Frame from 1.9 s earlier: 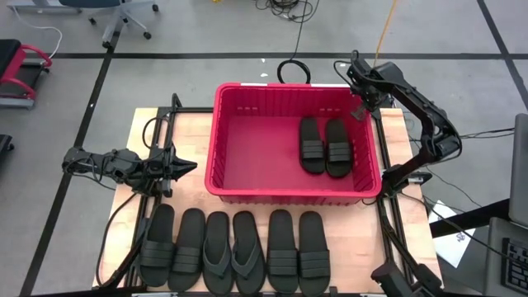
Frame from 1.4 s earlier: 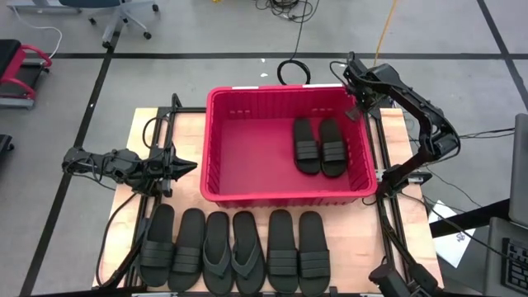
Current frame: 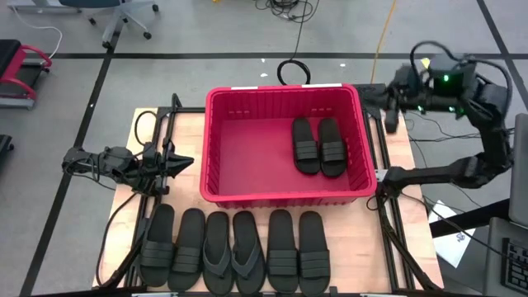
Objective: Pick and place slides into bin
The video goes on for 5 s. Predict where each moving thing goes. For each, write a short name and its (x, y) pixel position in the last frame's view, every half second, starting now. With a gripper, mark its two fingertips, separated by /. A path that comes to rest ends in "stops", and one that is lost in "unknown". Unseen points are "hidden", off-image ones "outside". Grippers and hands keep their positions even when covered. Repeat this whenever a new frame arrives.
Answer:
robot's left gripper: (193, 161)/(193, 162) (185, 181)/(184, 182) (160, 149)/(159, 150) (191, 159)/(190, 160) (217, 201)/(217, 203) (224, 222)/(224, 224) (232, 201)/(233, 202) (229, 196)/(229, 197) (228, 186)/(228, 188) (223, 176)/(223, 177) (222, 175)/(222, 176)
robot's right gripper: (363, 97)/(363, 97) (345, 149)/(345, 149) (335, 155)/(335, 155) (337, 157)/(337, 157) (350, 152)/(350, 152) (358, 150)/(358, 150) (360, 150)/(360, 150) (370, 133)/(370, 133) (381, 123)/(381, 123) (372, 122)/(372, 122) (360, 116)/(360, 116)

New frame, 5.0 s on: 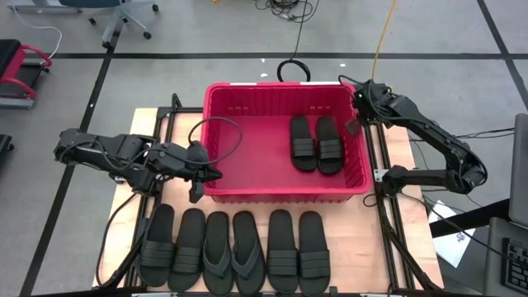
robot's left gripper: (222, 175)/(222, 176) (220, 176)/(220, 177) (217, 166)/(217, 167) (207, 152)/(207, 154) (206, 161)/(206, 163) (206, 157)/(206, 159) (205, 157)/(205, 158) (205, 155)/(205, 156) (205, 155)/(205, 157) (202, 174)/(202, 175) (202, 175)/(202, 177)
robot's right gripper: (360, 116)/(360, 116) (360, 113)/(360, 113) (370, 101)/(370, 101) (380, 115)/(380, 115) (377, 116)/(377, 116) (363, 135)/(363, 135) (346, 137)/(342, 131) (337, 182)/(329, 172) (351, 222)/(339, 210) (326, 271)/(317, 257) (319, 269)/(316, 255)

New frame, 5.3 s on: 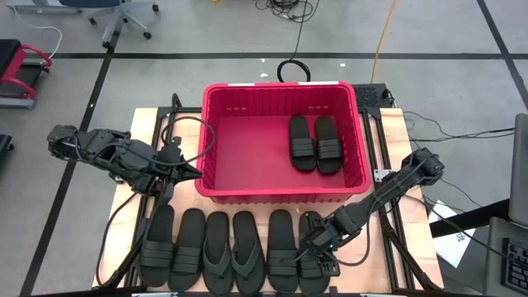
large black slide sandal: (314, 254) (317, 258) (320, 261) (323, 265) (323, 204) (323, 143) (315, 101) (290, 124) (278, 128) (276, 140) (274, 142)
robot's left gripper: (202, 175)/(202, 176) (202, 175)/(202, 176) (203, 174)/(202, 176) (203, 174)/(202, 176) (203, 173)/(203, 174) (207, 160)/(207, 162) (207, 149)/(208, 151) (208, 152)/(208, 154) (206, 146)/(206, 148) (204, 136)/(204, 138) (203, 132)/(204, 133)
robot's right gripper: (319, 265)/(317, 252) (321, 272)/(320, 261) (322, 269)/(322, 269) (328, 280)/(328, 280) (323, 279)/(323, 278) (318, 163)/(318, 162) (317, 120)/(317, 120) (293, 143)/(293, 142) (281, 140)/(281, 140) (282, 151)/(282, 151) (279, 152)/(279, 152)

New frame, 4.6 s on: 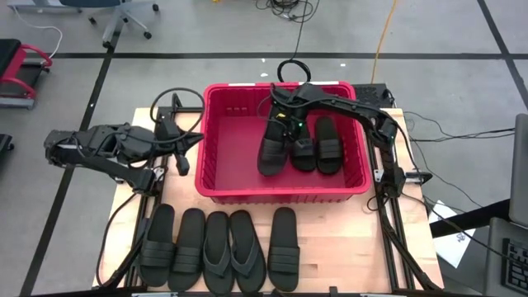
large black slide sandal: (276, 140) (274, 143) (273, 144) (273, 149) (273, 151) (273, 151) (273, 151) (272, 151) (272, 148) stops
robot's left gripper: (203, 135)/(204, 136) (203, 131)/(203, 132) (203, 131)/(204, 132) (203, 134)/(204, 136) (203, 134)/(204, 136) (203, 135)/(203, 137) (202, 137)/(202, 138) (202, 148)/(202, 149) stops
robot's right gripper: (281, 151)/(281, 151) (279, 153)/(279, 153) (277, 150)/(276, 149) (278, 148)/(276, 144) (278, 143)/(277, 141) (272, 153)/(272, 152) (274, 173)/(274, 173) (272, 173)/(272, 173) (282, 163)/(282, 163) (283, 163)/(283, 163) (278, 142)/(278, 142)

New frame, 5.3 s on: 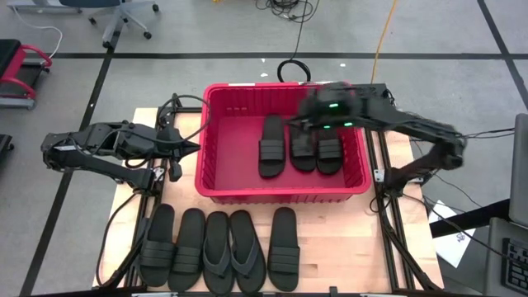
robot's left gripper: (200, 146)/(201, 148) (201, 147)/(201, 148) (206, 146)/(206, 147) (207, 154)/(207, 155) (205, 161)/(205, 163) (205, 162)/(205, 163) (205, 162)/(205, 163) (206, 158)/(206, 159) stops
robot's right gripper: (285, 121)/(285, 121) (326, 147)/(326, 147) (323, 193)/(320, 185) (310, 226)/(306, 217) (293, 252)/(291, 243) (295, 254)/(295, 244) (297, 256)/(296, 246) (292, 254)/(291, 246) (288, 256)/(288, 250) (291, 263)/(291, 263) (297, 258)/(297, 257)

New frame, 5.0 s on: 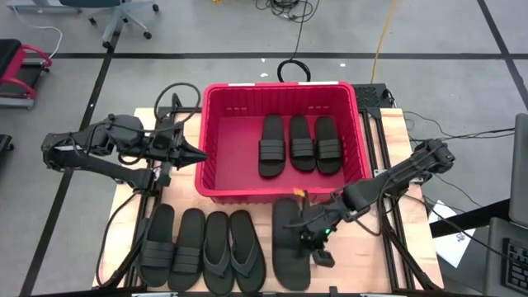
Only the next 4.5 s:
large black slide sandal: (290, 244) (286, 166) (282, 109) (278, 92) (280, 100) (281, 99) (277, 100) (274, 100) (268, 99) (259, 99)
robot's left gripper: (207, 155)/(207, 157) (217, 142)/(217, 144) (218, 120)/(218, 122) (239, 110)/(239, 112) (251, 104)/(251, 108) (269, 95)/(267, 114) (271, 105)/(267, 121) (269, 113)/(268, 117) (267, 110)/(267, 110) (260, 113)/(260, 113)
robot's right gripper: (297, 258)/(297, 257) (288, 185)/(288, 185) (285, 121)/(285, 121) (281, 106)/(281, 106) (284, 121)/(284, 121) (284, 117)/(284, 117) (280, 114)/(280, 113) (278, 117)/(278, 116) (278, 117)/(278, 114) (282, 117)/(283, 105)

